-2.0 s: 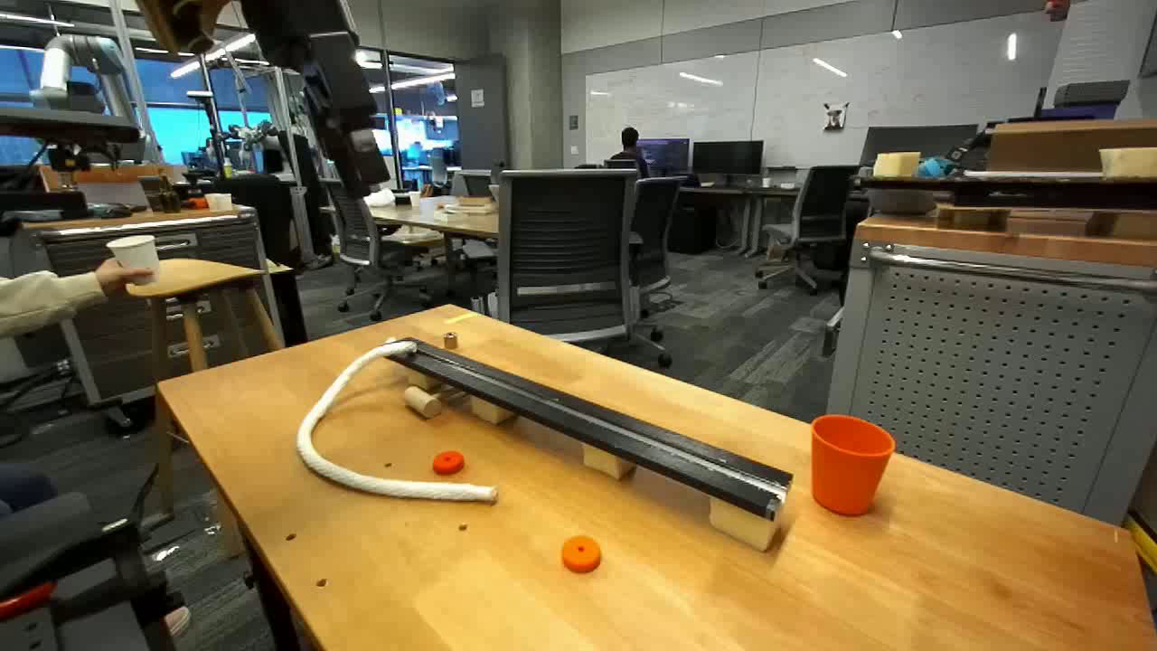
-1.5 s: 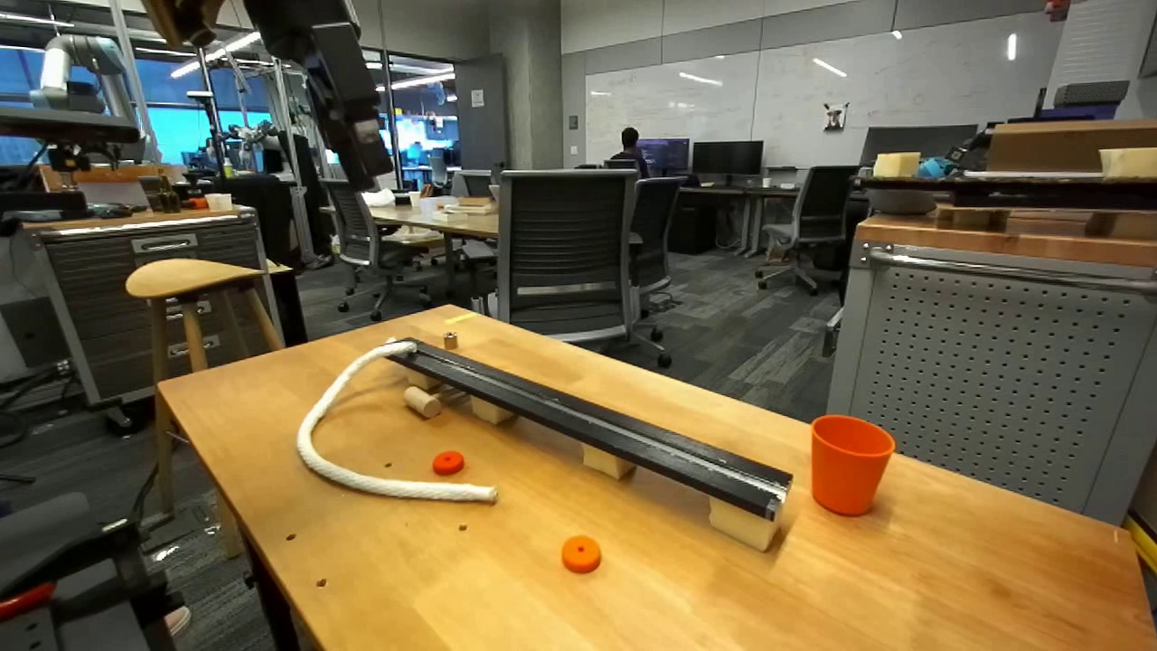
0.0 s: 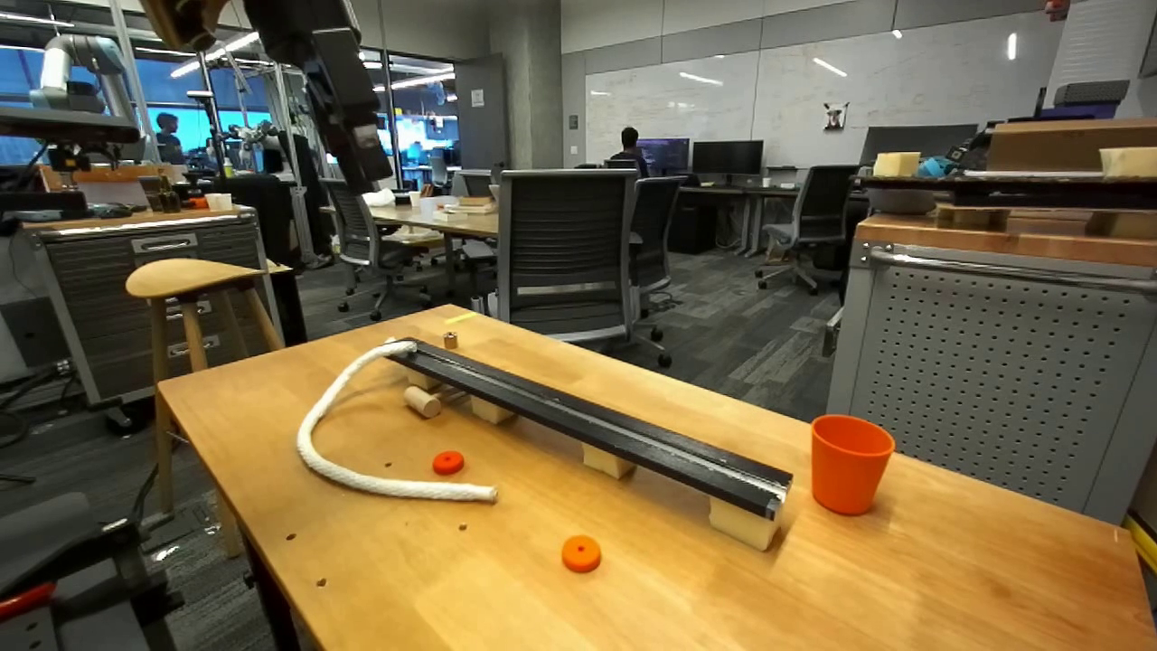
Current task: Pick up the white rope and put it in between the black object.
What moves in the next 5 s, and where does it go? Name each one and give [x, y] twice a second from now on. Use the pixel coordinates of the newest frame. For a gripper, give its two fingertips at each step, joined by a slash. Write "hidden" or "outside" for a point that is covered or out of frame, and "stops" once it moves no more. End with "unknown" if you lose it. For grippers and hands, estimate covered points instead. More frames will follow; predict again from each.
white rope: [360, 439] [360, 439] [360, 439] [360, 439] [360, 439] [360, 439] [360, 439] [360, 439] [362, 436] [364, 437] [394, 429]
gripper: [383, 177]/[366, 193] [378, 200]/[377, 209] [401, 281]/[419, 267] [440, 359]/[467, 332] [447, 427]/[479, 392] [456, 459]/[483, 420] [448, 502]/[474, 459] [451, 512]/[472, 478] [465, 493]/[470, 485] [465, 495]/[468, 490] [503, 456]/[506, 452]

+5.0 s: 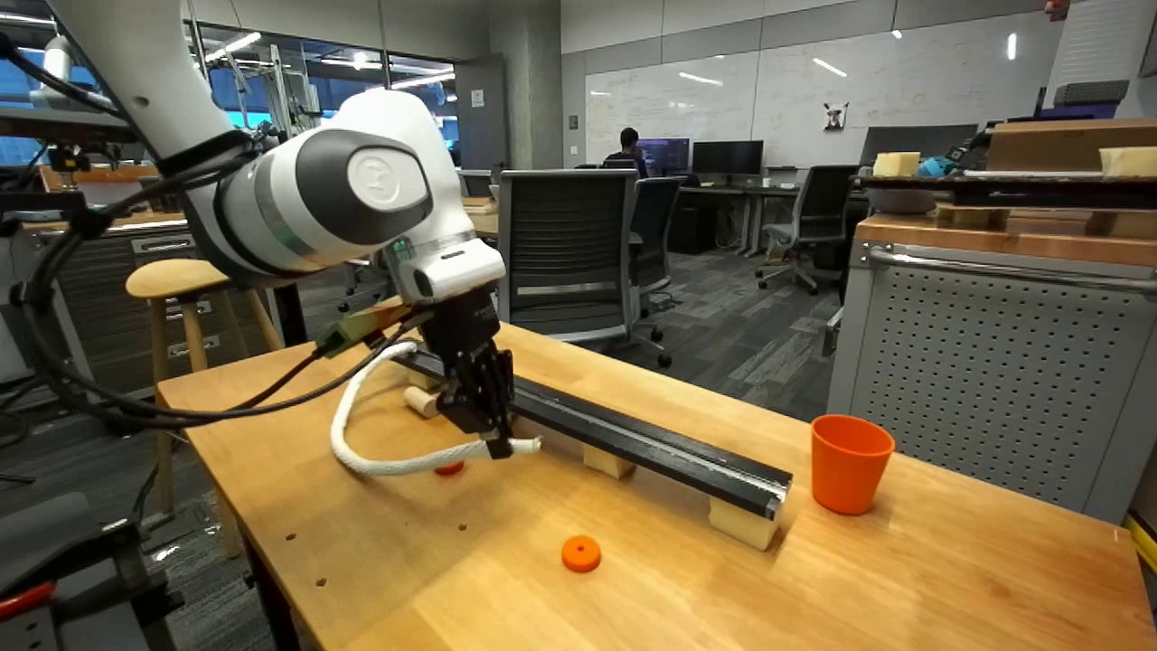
white rope: [394, 429] [443, 410] [497, 389] [557, 351] [565, 369] [569, 390] [571, 403] [570, 410] stops
gripper: [503, 456]/[506, 452] [550, 396]/[553, 392] [611, 364]/[614, 360] [678, 350]/[683, 346] [710, 370]/[713, 366] [723, 416]/[726, 412] [728, 447]/[731, 444] [724, 475]/[728, 471] [732, 471]/[736, 467] [739, 473]/[742, 469] [739, 476]/[745, 470]

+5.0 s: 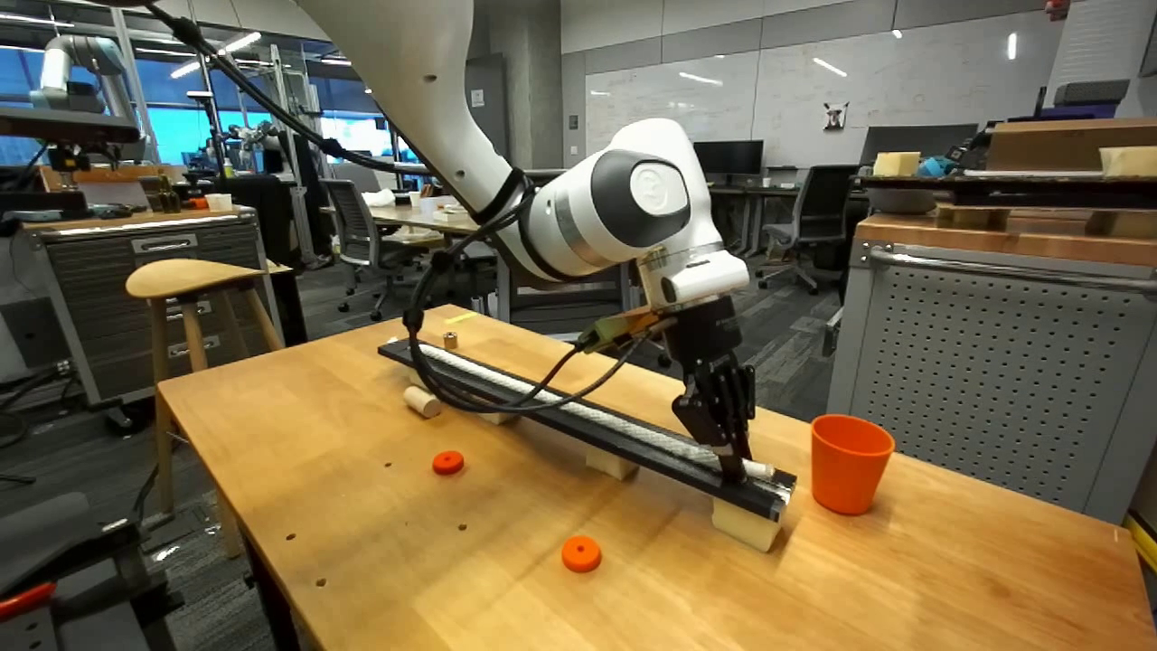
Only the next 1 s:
gripper: [739, 476]/[745, 470] [740, 486]/[767, 459] [723, 413]/[747, 378]

